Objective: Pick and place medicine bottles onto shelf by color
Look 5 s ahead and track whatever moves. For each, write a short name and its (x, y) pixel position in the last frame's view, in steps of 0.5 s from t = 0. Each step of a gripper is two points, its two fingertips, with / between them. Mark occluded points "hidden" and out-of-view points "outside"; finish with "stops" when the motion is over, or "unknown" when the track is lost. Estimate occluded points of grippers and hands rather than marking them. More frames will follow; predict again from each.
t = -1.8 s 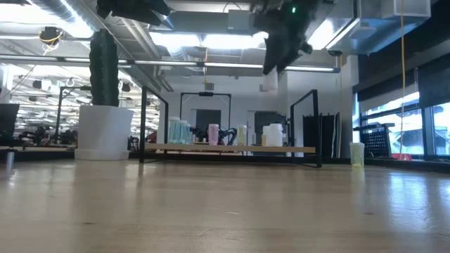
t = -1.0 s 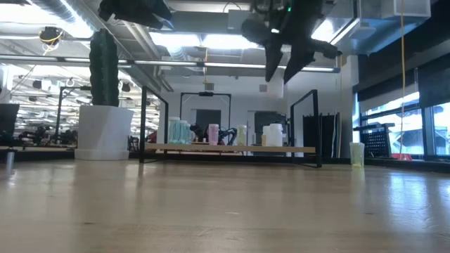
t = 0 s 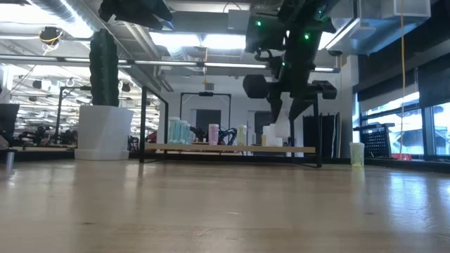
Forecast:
robot's right gripper: (274, 122)/(287, 122) (273, 125)/(286, 126) (275, 127)/(288, 128) (276, 128)/(289, 128) (275, 128)/(288, 129) (274, 130)/(291, 131) (272, 128)/(290, 129) (272, 124)/(289, 125) (271, 97)/(288, 99) (256, 33)/(269, 40) outside

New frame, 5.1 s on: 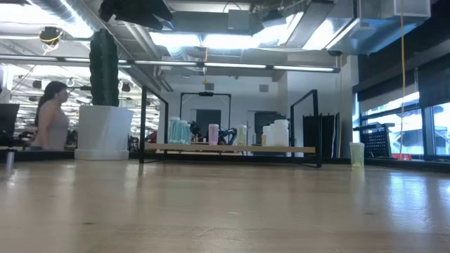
robot's left gripper: (164, 28)/(173, 20) (165, 32)/(174, 24) outside outside outside outside outside outside outside outside outside

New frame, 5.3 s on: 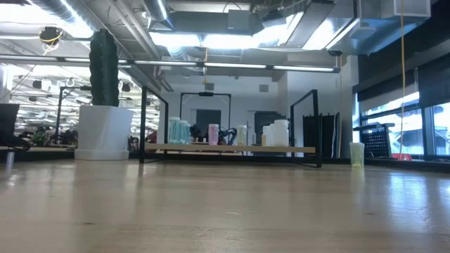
pink medicine bottle: hidden hidden hidden (92, 88) (144, 80) (183, 78) (193, 88) (186, 107) (171, 129) (164, 140) (163, 145)
robot's left gripper: outside outside outside (89, 90)/(88, 86) (171, 74)/(175, 72) (194, 70)/(199, 68) (206, 80)/(211, 76) (195, 107)/(198, 104) (180, 124)/(183, 122) (169, 133)/(172, 132) (169, 143)/(173, 141)

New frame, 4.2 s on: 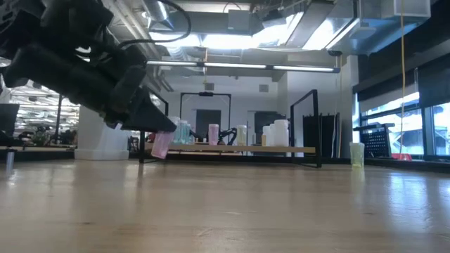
pink medicine bottle: (165, 138) (164, 142) (163, 147) (162, 150) stops
robot's left gripper: (173, 131)/(176, 130) (167, 134)/(171, 132) (171, 144)/(176, 142) (167, 146)/(177, 141) (168, 123)/(176, 118) (160, 66)/(161, 57) (160, 64)/(152, 50) (165, 105)/(159, 95) (163, 134)/(159, 131) (170, 134)/(166, 132) (165, 146)/(165, 147)

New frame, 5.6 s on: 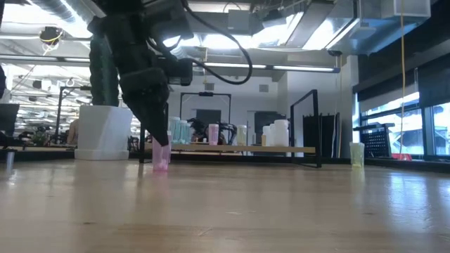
pink medicine bottle: (162, 150) (162, 149) (161, 130) (171, 73) (200, 58) (211, 87) (214, 106) (212, 109) (216, 119) (214, 120) (214, 123)
robot's left gripper: (166, 146)/(167, 146) (166, 146)/(166, 146) (165, 130)/(165, 128) (176, 65)/(177, 61) (201, 46)/(203, 43) (211, 86)/(214, 84) (215, 103)/(218, 102) (214, 105)/(217, 105) (217, 116)/(219, 116) (216, 116)/(218, 116) (214, 120)/(217, 120)
robot's right gripper: outside outside outside outside outside outside/(277, 1) outside/(275, 1) outside/(275, 1) outside/(278, 3) (275, 5)/(286, 8) (273, 9)/(284, 12)

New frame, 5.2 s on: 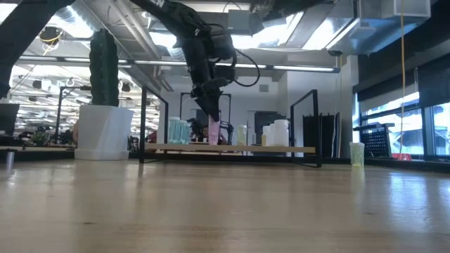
robot's left gripper: (215, 121)/(217, 121) (216, 126)/(218, 127) (214, 127)/(217, 127) (213, 127)/(217, 128) (211, 127)/(217, 128) (211, 125)/(218, 126) (209, 121)/(215, 122) (210, 92)/(216, 92) (206, 27)/(211, 20) outside outside
robot's right gripper: (273, 9)/(284, 12) (273, 9)/(284, 12) (273, 9)/(284, 12) (273, 9)/(284, 12) (273, 9)/(284, 12) (273, 9)/(284, 12) (273, 9)/(284, 12) (273, 9)/(284, 12) (272, 9)/(282, 13) (267, 3)/(273, 14) outside

